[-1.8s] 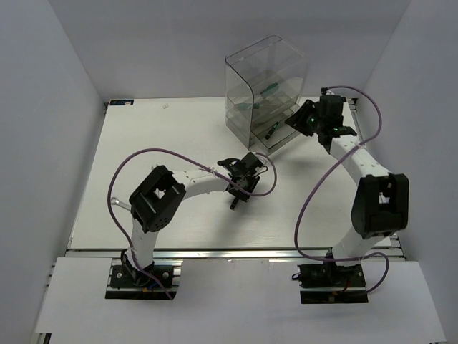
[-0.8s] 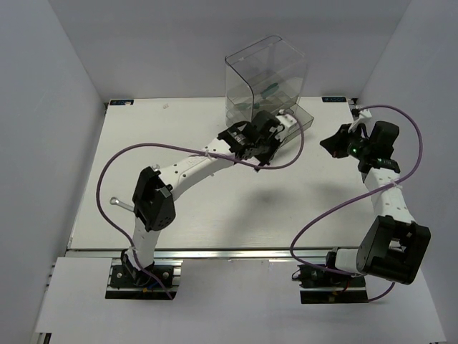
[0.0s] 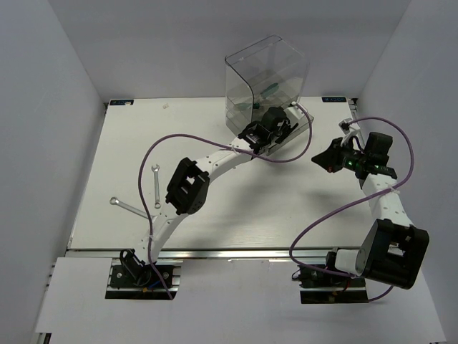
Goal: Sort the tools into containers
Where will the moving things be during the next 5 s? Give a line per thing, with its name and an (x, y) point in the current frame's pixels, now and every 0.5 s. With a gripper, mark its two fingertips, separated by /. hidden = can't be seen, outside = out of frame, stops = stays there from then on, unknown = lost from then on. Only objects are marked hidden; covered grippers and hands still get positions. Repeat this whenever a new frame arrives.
clear middle drawer: (277, 127) (277, 127) (276, 126) (273, 124) (264, 118) stops
clear bottom drawer: (260, 123) (260, 123) (260, 123) (260, 123) (260, 122) (260, 122) (259, 121) (259, 122) (266, 127) (272, 131) (272, 131)
small green-black screwdriver: hidden hidden (280, 133) (279, 130) (270, 123) stops
small green-black screwdriver: hidden hidden (269, 126) (268, 125) (260, 119) stops
robot's left gripper: (277, 122)/(285, 130) (276, 118)/(276, 118) (171, 165)/(189, 159) (175, 170)/(193, 163) (176, 171)/(194, 164) (176, 171)/(194, 163) (175, 173)/(194, 165) (175, 172)/(194, 164) (174, 173)/(193, 164) (166, 183)/(186, 174) (152, 190)/(167, 184)
robot's right gripper: (312, 158)/(312, 158) (299, 169)/(312, 160) (296, 164)/(296, 164) (294, 134)/(294, 134) (276, 122)/(286, 128) (271, 125)/(277, 129) (270, 125)/(274, 128) (271, 126)/(271, 126) (285, 136)/(285, 136) (285, 144)/(292, 150) (296, 160)/(298, 157)

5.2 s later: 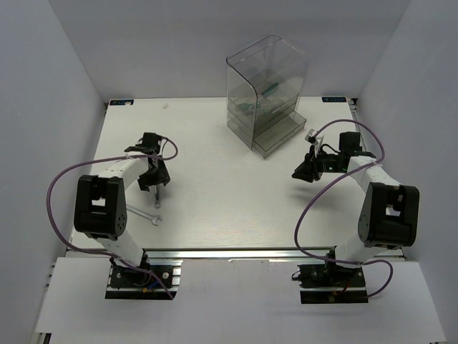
small silver wrench: (157, 186) (161, 183) (162, 182) (191, 189) (222, 184) (260, 158) (275, 147) (276, 133) (276, 139) stops
robot's left gripper: (149, 189)/(163, 185) (158, 183)/(162, 181) (162, 181)/(165, 180) (191, 184)/(194, 184) (223, 183)/(225, 184) (263, 156)/(265, 158) (275, 142)/(277, 144) (281, 119)/(283, 121) (276, 127)/(278, 129) (275, 123)/(283, 131) (270, 111)/(277, 116)
robot's right gripper: (292, 175)/(294, 171) (292, 174)/(294, 170) (292, 172)/(294, 168) (293, 168)/(295, 164) (303, 161)/(306, 158) (320, 159)/(324, 156) (322, 158)/(326, 155) (319, 163)/(323, 161) (318, 164)/(322, 161) (314, 170)/(318, 166) (285, 184)/(289, 166)

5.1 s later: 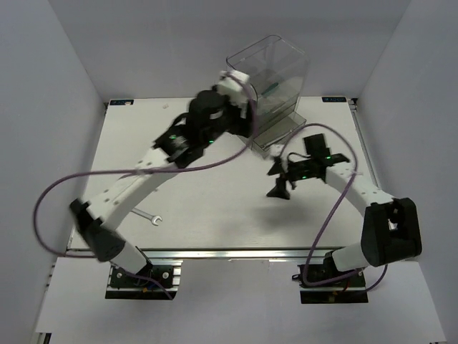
large silver wrench: (136, 211) (136, 211) (136, 211) (136, 211) (136, 211) (148, 209) (175, 204) (188, 201) (188, 201) (190, 201) (205, 194)
robot's left gripper: (234, 106)/(256, 116) (171, 119)/(199, 118) (161, 131)/(190, 129) (157, 137)/(186, 135) (157, 138)/(185, 137) (155, 141)/(183, 140) (162, 139)/(190, 138) stops
robot's right gripper: (266, 195)/(267, 175) (185, 200)/(190, 183) (142, 209)/(149, 192) (145, 215)/(149, 201) (145, 222)/(149, 211) (164, 215)/(165, 212) (200, 211)/(204, 200) (183, 202)/(186, 192) (193, 208)/(195, 200) (191, 205)/(192, 200) (197, 201)/(198, 199)

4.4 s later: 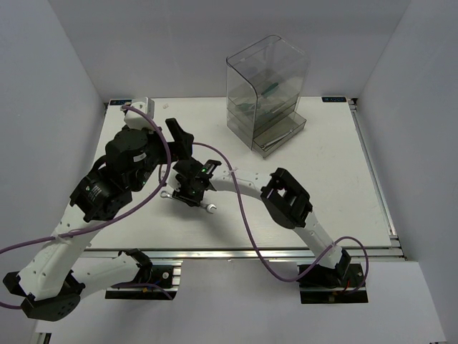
large silver wrench: (188, 201) (203, 195) (220, 187) (230, 182) (247, 180) (271, 181) (281, 161) (283, 143) (280, 135) (276, 134) (276, 134)
robot's left gripper: (164, 137)/(191, 135) (164, 137)/(191, 135) (168, 133)/(195, 132) (180, 130)/(207, 132) (185, 129)/(212, 131) (195, 128)/(221, 131) (199, 132)/(224, 134) stops
robot's right gripper: (191, 206)/(193, 199) (194, 203)/(195, 201) (222, 189)/(223, 187) (231, 185)/(232, 183) (248, 183)/(249, 181) (271, 183)/(273, 182) (286, 165)/(288, 166) (282, 140)/(284, 141) (281, 130)/(283, 132) (276, 124)/(282, 131) (293, 130)/(293, 130)

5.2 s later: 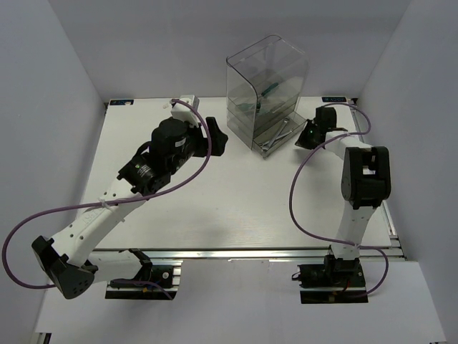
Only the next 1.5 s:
clear bottom drawer: (272, 131) (263, 124) (257, 120) (256, 120)
small silver wrench: (278, 139) (269, 133) (264, 128) (263, 128)
large silver wrench: (276, 134) (268, 128) (262, 124) (261, 123)
robot's right gripper: (296, 144)/(296, 144) (280, 130)/(288, 135) (275, 129)/(281, 133) (277, 142)/(292, 140)

